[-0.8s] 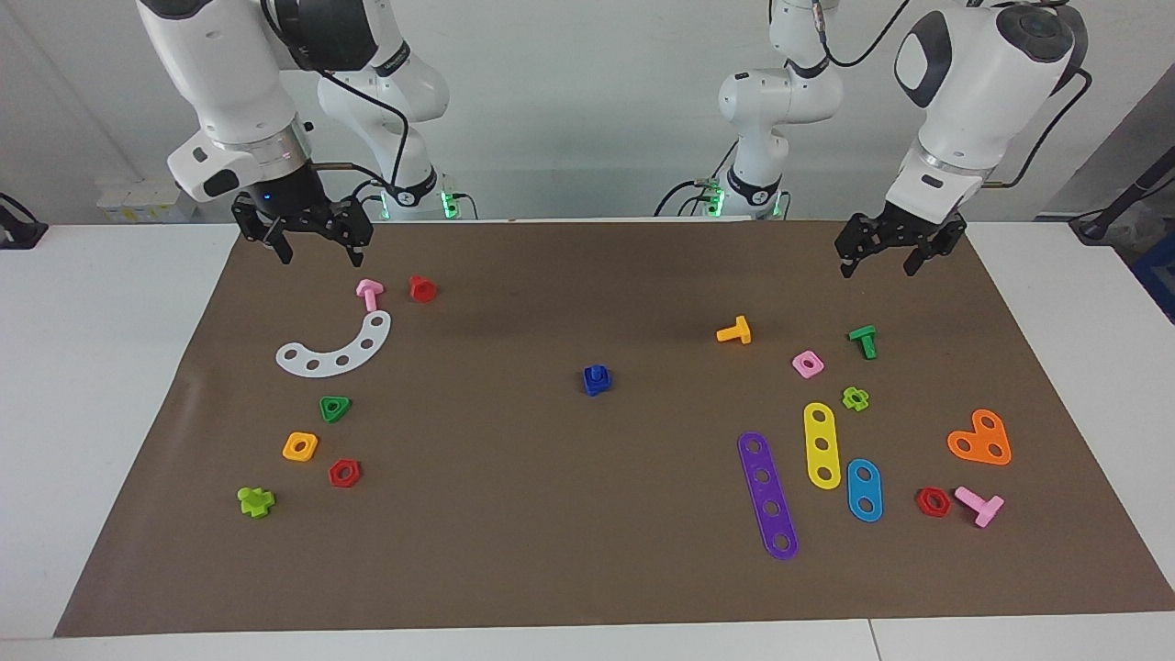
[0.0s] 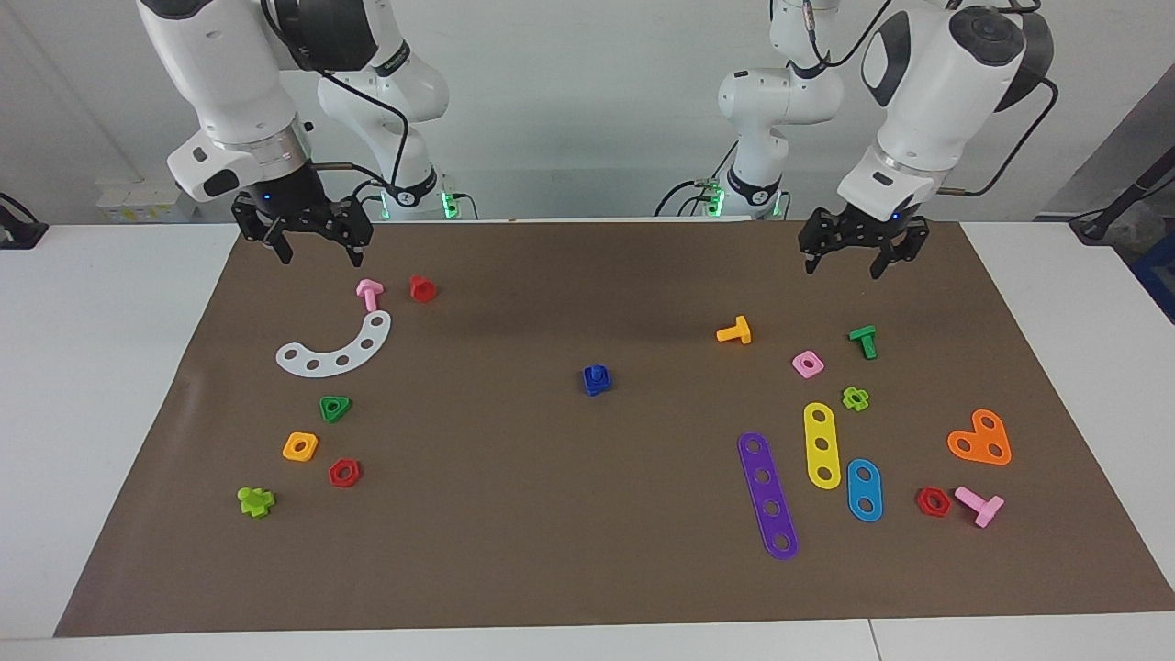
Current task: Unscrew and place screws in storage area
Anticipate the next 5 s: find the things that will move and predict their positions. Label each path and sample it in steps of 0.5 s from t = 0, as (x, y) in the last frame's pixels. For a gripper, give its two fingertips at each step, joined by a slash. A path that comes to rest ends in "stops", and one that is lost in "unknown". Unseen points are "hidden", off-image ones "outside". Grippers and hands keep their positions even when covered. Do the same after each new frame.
blue square nut: (597, 376) (597, 376) (597, 376) (597, 376) (597, 376) (597, 376) (597, 373) (608, 372) (657, 390) hidden hidden
robot's left gripper: (814, 269)/(874, 273) (669, 313)/(724, 313) (591, 341)/(642, 340) (572, 377)/(620, 374) (574, 378)/(616, 376) (578, 377)/(613, 377) (583, 379)/(606, 378) (583, 366)/(607, 365) (655, 390)/(681, 388) (721, 392)/(745, 393) (727, 380)/(751, 382)
robot's right gripper: (290, 258)/(355, 261) (288, 258)/(353, 262) (288, 258)/(353, 262) (288, 258)/(353, 262) (288, 258)/(353, 262) (288, 258)/(353, 262) (287, 258)/(352, 262) (282, 258)/(347, 262) (310, 265)/(374, 267) (436, 305)/(493, 309) (539, 347)/(588, 349)

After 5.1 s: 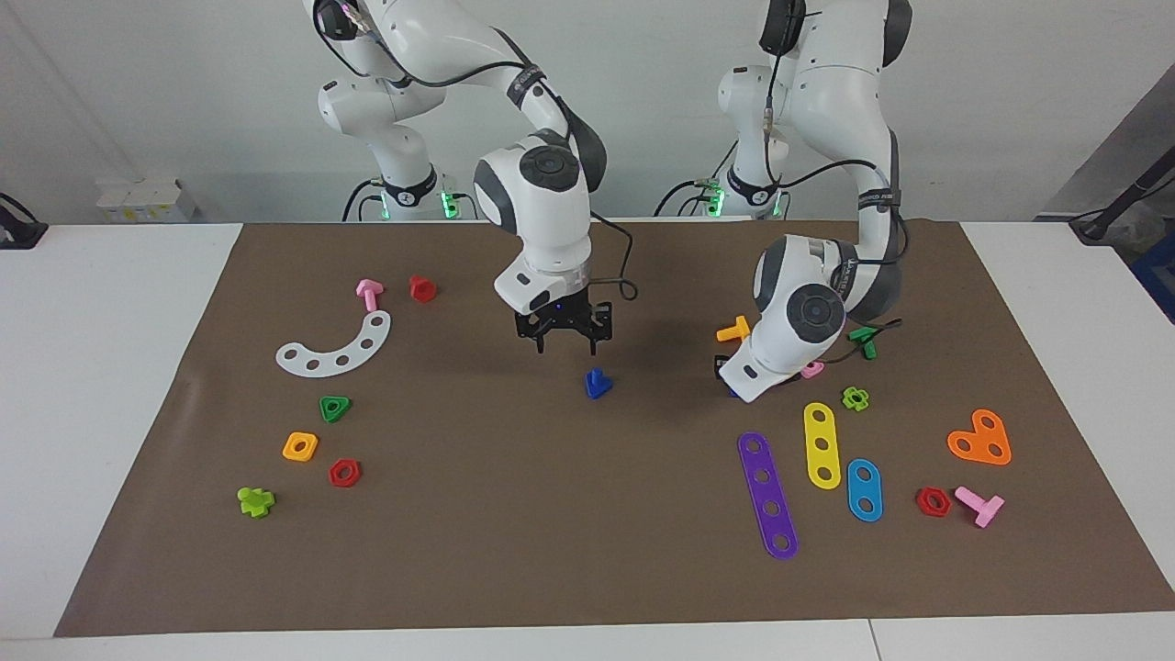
blue triangle-head screw: (597, 384) (597, 384) (597, 384) (596, 384) (591, 384) (524, 396) (452, 406) (407, 411) stops
robot's left gripper: (729, 380)/(758, 383) (732, 379)/(782, 383) (813, 339)/(867, 343) (843, 293)/(898, 294) (856, 263)/(913, 260) (870, 262)/(926, 257) (880, 259)/(935, 253) (896, 260)/(955, 253) (899, 259)/(960, 254) (897, 261)/(958, 257) (909, 250)/(971, 246)
robot's right gripper: (544, 351)/(592, 353) (580, 372)/(621, 372) (583, 383)/(616, 383) (581, 382)/(607, 382) (590, 382)/(600, 382) (510, 395)/(521, 396) (410, 409)/(421, 410) (390, 408)/(409, 410) (351, 395)/(404, 400) (289, 324)/(350, 332) (257, 263)/(324, 270)

